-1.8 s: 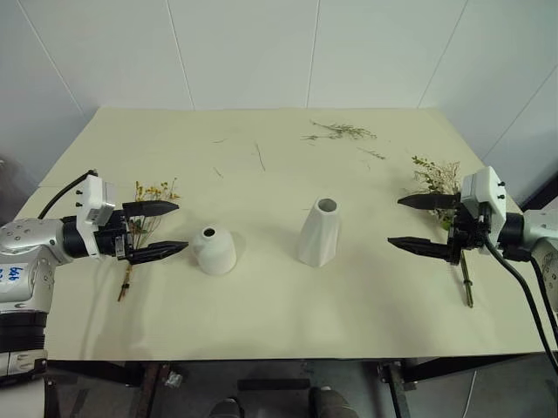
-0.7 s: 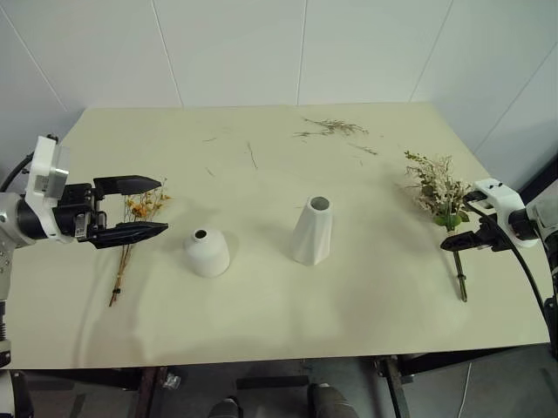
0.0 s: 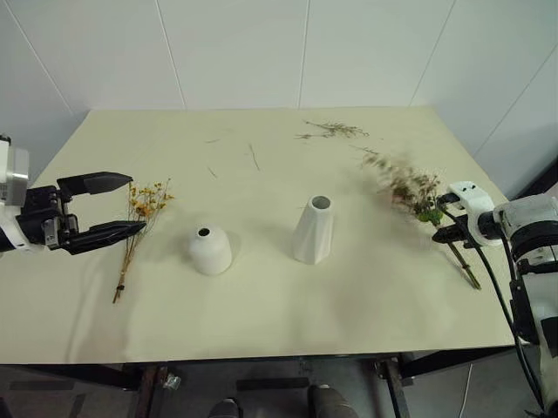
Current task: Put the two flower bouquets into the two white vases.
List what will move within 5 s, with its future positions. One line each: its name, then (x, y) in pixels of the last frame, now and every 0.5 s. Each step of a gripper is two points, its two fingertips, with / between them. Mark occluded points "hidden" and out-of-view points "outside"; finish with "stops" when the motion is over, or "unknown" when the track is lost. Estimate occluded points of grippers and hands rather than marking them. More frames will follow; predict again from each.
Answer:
bouquet with pink roses and white sprigs: (416, 199) (405, 136) (394, 73) (381, 53) (368, 64) (350, 79) (324, 120) (318, 133) (317, 134) (323, 135) (323, 135)
yellow dried flower bouquet: (139, 226) (139, 226) (139, 226) (139, 226) (139, 226) (139, 226) (139, 226) (144, 224) (145, 223) (151, 221) (151, 221)
left gripper: (133, 179)/(146, 224) (149, 178)/(162, 218) (165, 177)/(178, 211) (173, 176)/(187, 208) (174, 176)/(189, 207) (174, 175)/(191, 206) (176, 172)/(192, 203) (150, 183)/(172, 210) (136, 233)/(148, 240) (142, 248)/(151, 251) (141, 251)/(148, 254)
right gripper: (437, 233)/(432, 239) (402, 175)/(396, 180) (366, 117)/(360, 122) (342, 103)/(336, 107) (331, 123)/(325, 128) (318, 149)/(311, 154) (325, 162)/(304, 173) (386, 178)/(363, 208) (390, 202)/(385, 252) (383, 220)/(393, 275) (376, 229)/(391, 282)

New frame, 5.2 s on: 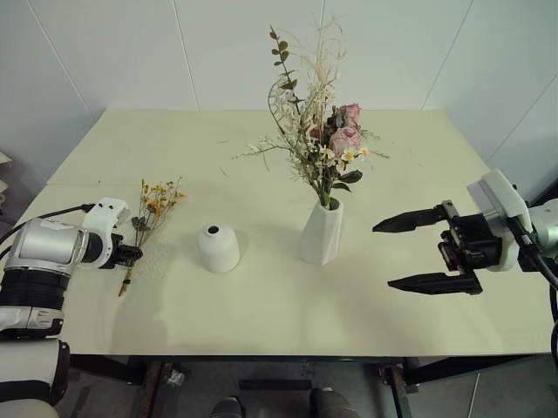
yellow dried flower bouquet: (149, 221) (160, 222) (152, 74) (153, 89) (174, 102) (185, 110) (192, 124) (201, 138) (200, 152) (202, 152) (193, 155)
left gripper: (138, 252)/(143, 254) (142, 252)/(146, 255) (174, 139)/(180, 142) (191, 156)/(195, 159) (204, 174)/(209, 177) (211, 184)/(216, 186) (214, 191)/(220, 193) (219, 204)/(225, 207) (206, 202)/(226, 227) (214, 201)/(232, 224) (236, 198)/(241, 223)
right gripper: (372, 230)/(387, 283) (374, 226)/(385, 278) (382, 201)/(380, 253) (384, 193)/(374, 239) (383, 191)/(372, 235) (381, 188)/(368, 232) (379, 192)/(364, 234) stops

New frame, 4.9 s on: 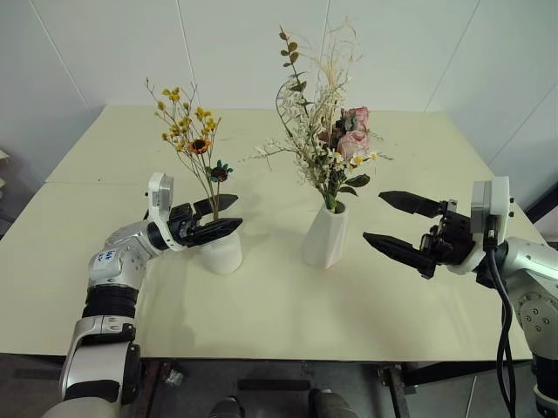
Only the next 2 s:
yellow dried flower bouquet: (197, 152) (177, 171) (171, 174) stops
left gripper: (239, 197)/(243, 220) (226, 201)/(235, 231) (221, 202)/(231, 235) (212, 209)/(221, 247) (197, 227)/(201, 267)
right gripper: (378, 195)/(363, 234) (379, 195)/(363, 234) (393, 197)/(376, 234) (398, 200)/(383, 236) (404, 200)/(390, 238)

